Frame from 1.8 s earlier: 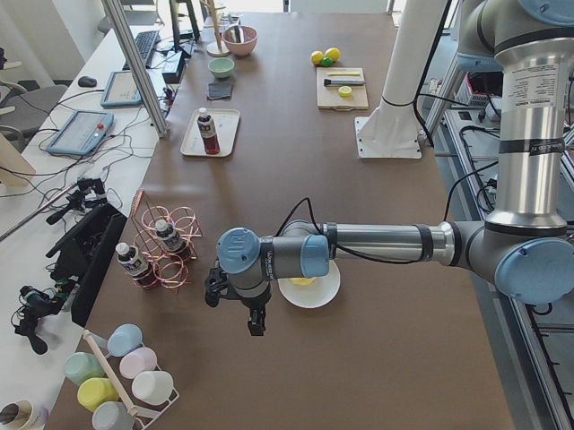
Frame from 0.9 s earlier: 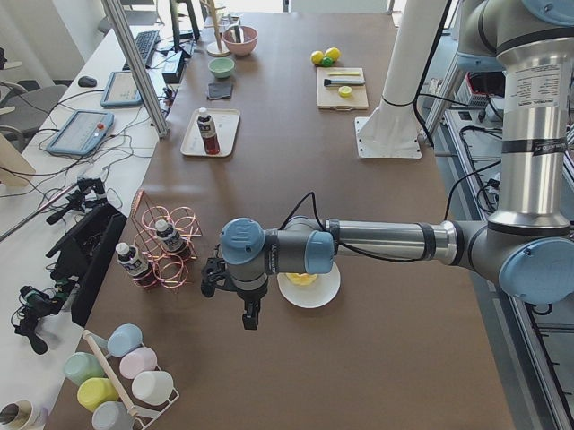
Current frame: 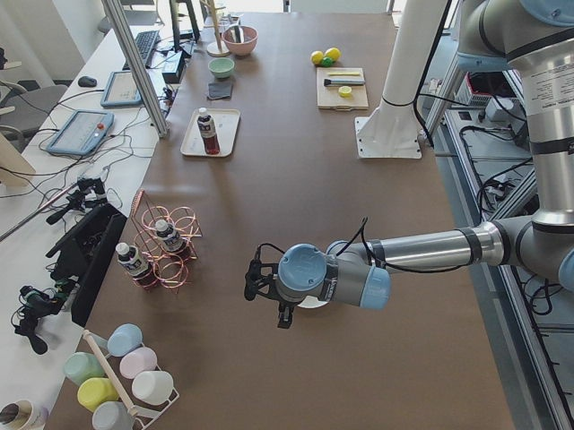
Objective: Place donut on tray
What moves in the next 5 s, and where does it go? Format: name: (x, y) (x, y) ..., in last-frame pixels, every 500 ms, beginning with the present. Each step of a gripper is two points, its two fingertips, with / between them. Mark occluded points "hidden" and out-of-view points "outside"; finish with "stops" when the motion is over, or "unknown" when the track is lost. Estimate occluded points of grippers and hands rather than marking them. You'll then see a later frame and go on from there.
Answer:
yellow glazed donut: hidden hidden (301, 268) (301, 268) (300, 264) (292, 246) (284, 228) (278, 201) (273, 171) (272, 141) (280, 108)
round white plate: (309, 282) (309, 279) (309, 276) (309, 275) (308, 271) (301, 252) (294, 233) (288, 205) (282, 175) (280, 143) (286, 109)
robot's left gripper: (282, 316)/(287, 283) (285, 328)/(291, 296) (291, 333)/(298, 304) (297, 321)/(303, 295) (300, 310)/(303, 298) (303, 300)/(303, 298) (292, 267)/(292, 266) (276, 225)/(276, 224) (271, 193)/(272, 192) (283, 143)/(283, 142) (296, 111)/(296, 110)
robot's right gripper: (286, 7)/(287, 1) (286, 8)/(287, 1) (286, 8)/(287, 1) (286, 8)/(287, 2) (286, 8)/(287, 2) (286, 8)/(287, 2) (285, 7)/(286, 1) (283, 5)/outside (282, 4)/outside (281, 7)/(282, 3) (276, 24)/(280, 22)

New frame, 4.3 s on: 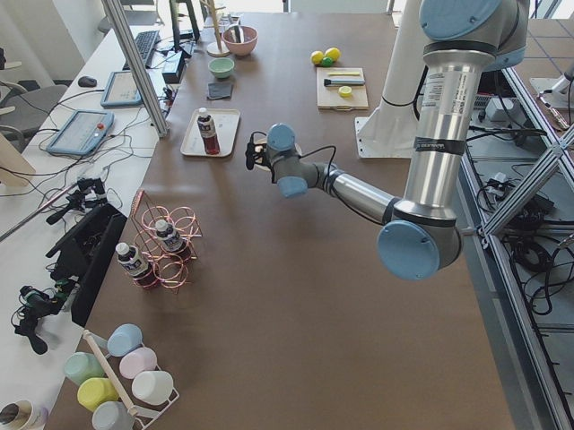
yellow glazed donut: (269, 153) (277, 120) (283, 91) (282, 90) (281, 89) (280, 88) stops
round white plate: (278, 156) (284, 122) (289, 92) (287, 91) (286, 90) (285, 90) (285, 90) (285, 90) (285, 90) (285, 90) (280, 88)
robot's left gripper: (276, 161)/(276, 160) (294, 119)/(294, 118) (294, 106)/(294, 105) (293, 104)/(292, 103) (292, 103)/(292, 103) (292, 104)/(292, 103) (292, 104)/(292, 103) (292, 104)/(292, 103) (292, 104)/(292, 103) (292, 103)/(292, 102) (292, 111)/(291, 100)
robot's right gripper: (282, 6)/(282, 1) (278, 16)/(281, 12) (277, 40)/(283, 39) (288, 60)/(296, 60) (293, 74)/(302, 74) (298, 79)/(306, 79) (300, 82)/(306, 82) stops

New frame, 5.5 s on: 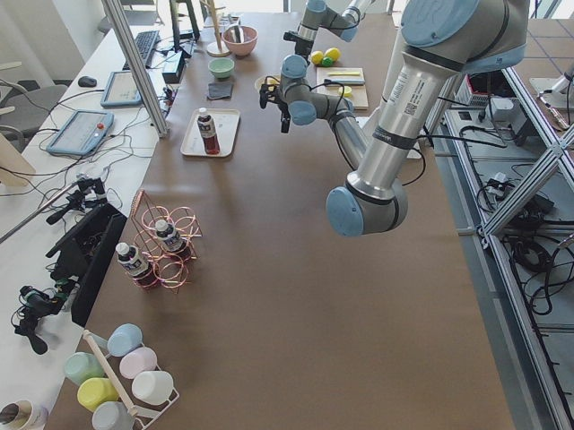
yellow glazed donut: (271, 85) (248, 86) (236, 96) (225, 107) (213, 119) stops
round white plate: (274, 86) (249, 88) (235, 99) (223, 111) (210, 123) stops
robot's left gripper: (283, 132)/(285, 113) (266, 164)/(272, 144) (257, 198)/(267, 176) (256, 206)/(265, 184) (255, 207)/(265, 185) (255, 207)/(265, 185) (241, 227)/(254, 203) (233, 260)/(244, 232) (221, 300)/(235, 272) (226, 319)/(242, 291) (241, 325)/(254, 295)
robot's right gripper: (292, 83)/(292, 83) (268, 85)/(268, 85) (243, 98)/(244, 98) (229, 111)/(230, 111) (226, 116)/(229, 115) (224, 105)/(237, 102) (237, 76)/(248, 72) (258, 37)/(262, 29) (274, 14)/(274, 5) (280, 6)/outside (281, 7)/(281, 1)

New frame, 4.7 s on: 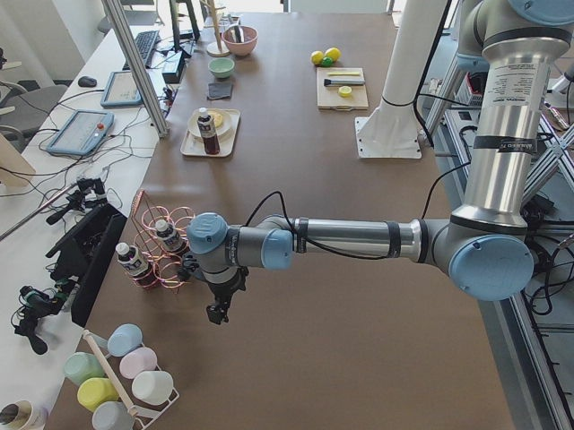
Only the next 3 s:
robot's left gripper: (232, 322)/(247, 293) (246, 327)/(258, 297) (248, 329)/(257, 298) (242, 330)/(251, 298) (245, 338)/(252, 304) stops

